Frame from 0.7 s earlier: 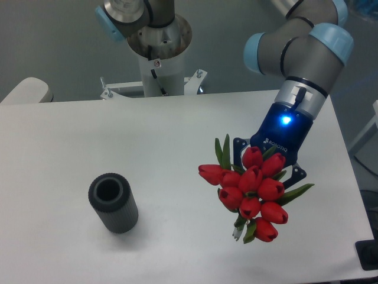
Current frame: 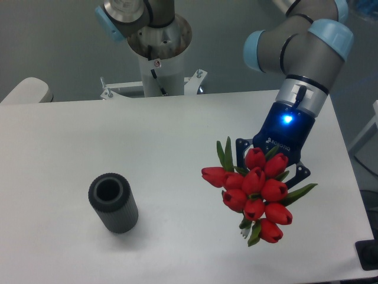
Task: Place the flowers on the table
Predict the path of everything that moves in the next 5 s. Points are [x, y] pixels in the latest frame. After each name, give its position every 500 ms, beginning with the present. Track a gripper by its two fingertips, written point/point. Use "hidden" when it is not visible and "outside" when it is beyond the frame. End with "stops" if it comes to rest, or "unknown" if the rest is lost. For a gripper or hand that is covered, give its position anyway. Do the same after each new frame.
red tulip bouquet: [255, 192] [261, 200] [249, 212] [240, 211] [234, 205] [228, 199] [222, 195] [216, 199] [215, 202] stops
gripper: [254, 209]/[239, 201] [274, 207]/[257, 200] [265, 212]/[250, 207] [261, 207]/[248, 202] [252, 189]/[241, 185] [244, 186]/[235, 180] [230, 193]/[222, 187] [224, 196]/[217, 189] [234, 203]/[212, 184] [239, 210]/[213, 189] [262, 204]/[230, 180]

